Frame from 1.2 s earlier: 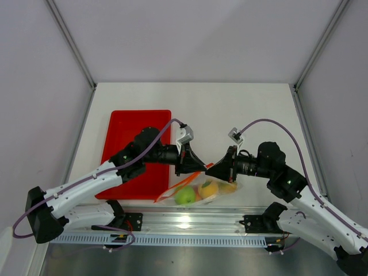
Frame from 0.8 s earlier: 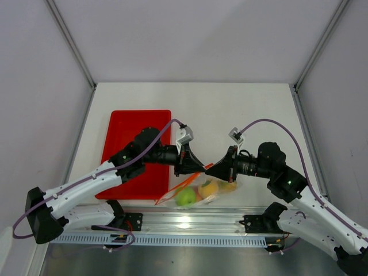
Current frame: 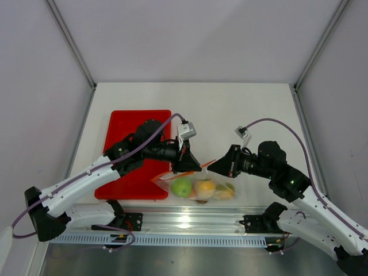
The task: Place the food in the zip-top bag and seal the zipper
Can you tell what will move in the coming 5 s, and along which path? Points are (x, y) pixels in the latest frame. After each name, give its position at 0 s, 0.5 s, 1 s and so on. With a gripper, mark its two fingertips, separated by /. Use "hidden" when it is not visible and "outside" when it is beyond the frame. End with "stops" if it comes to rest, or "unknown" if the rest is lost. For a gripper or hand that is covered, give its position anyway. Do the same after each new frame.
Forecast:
clear zip-top bag with orange zipper: (197, 185) (194, 185) (194, 186) (193, 187) (193, 188) (194, 188) (197, 187) (201, 185) (208, 184) (213, 184) (214, 185)
green apple: (182, 187) (179, 188) (179, 189) (178, 189) (178, 189) (178, 187) (181, 187) (185, 187) (192, 185) (196, 184) (197, 183)
yellow-orange peach: (205, 188) (202, 188) (202, 187) (202, 188) (202, 189) (203, 190) (205, 189) (208, 189) (213, 189) (216, 189) (217, 190)
yellow-green mango: (223, 191) (219, 191) (218, 191) (218, 192) (219, 193) (219, 195) (221, 194) (223, 193) (228, 193) (231, 194) (231, 196)
small pink peach: (190, 193) (187, 193) (186, 194) (186, 194) (186, 194) (186, 193) (189, 193) (192, 193) (196, 192) (199, 191) (200, 191)
robot's left gripper: (201, 168)/(201, 168) (204, 169)/(204, 169) (205, 170)/(205, 170) (205, 172)/(205, 172) (204, 174)/(204, 174) (204, 175)/(204, 175) (202, 174)/(202, 174) (200, 172)/(200, 172) (195, 172)/(195, 172) (188, 172)/(188, 172) (182, 172)/(182, 172)
robot's right gripper: (208, 167)/(208, 167) (213, 170)/(213, 170) (214, 174)/(220, 172) (210, 171)/(217, 165) (207, 173)/(209, 169) (206, 174)/(207, 173) (210, 171)/(210, 171) (219, 166)/(219, 166) (229, 164)/(229, 164) (234, 165)/(234, 165) (239, 166)/(239, 166)

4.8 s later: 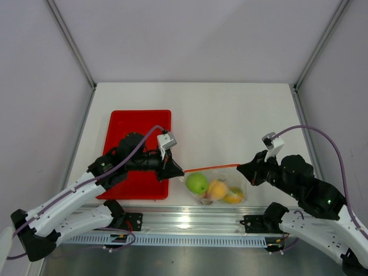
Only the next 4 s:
clear zip-top bag with orange zipper: (214, 185) (214, 185) (212, 182) (215, 165) (217, 155) (218, 146) stops
green apple: (197, 183) (196, 183) (195, 181) (201, 163) (206, 150) (209, 140) stops
yellow-orange peach: (217, 190) (217, 190) (214, 189) (217, 173) (218, 164) (220, 153) stops
yellow-green mango: (232, 195) (231, 197) (228, 196) (229, 182) (229, 176) (231, 164) stops
small pink peach: (201, 191) (200, 191) (197, 191) (199, 176) (200, 165) (203, 155) stops
brown kiwi: (206, 199) (205, 199) (203, 199) (206, 185) (207, 174) (210, 164) stops
robot's left gripper: (184, 172)/(184, 172) (178, 172)/(178, 172) (178, 171)/(178, 171) (189, 146)/(189, 146) (187, 117)/(203, 119) (176, 112)/(194, 113) (170, 123)/(186, 126) (164, 134)/(179, 138) (160, 152)/(175, 153)
robot's right gripper: (238, 166)/(238, 166) (240, 167)/(240, 167) (236, 165)/(236, 165) (236, 142)/(236, 142) (236, 131)/(236, 131) (235, 123)/(235, 123) (232, 124)/(238, 126) (227, 115)/(245, 117) (231, 153)/(250, 157)

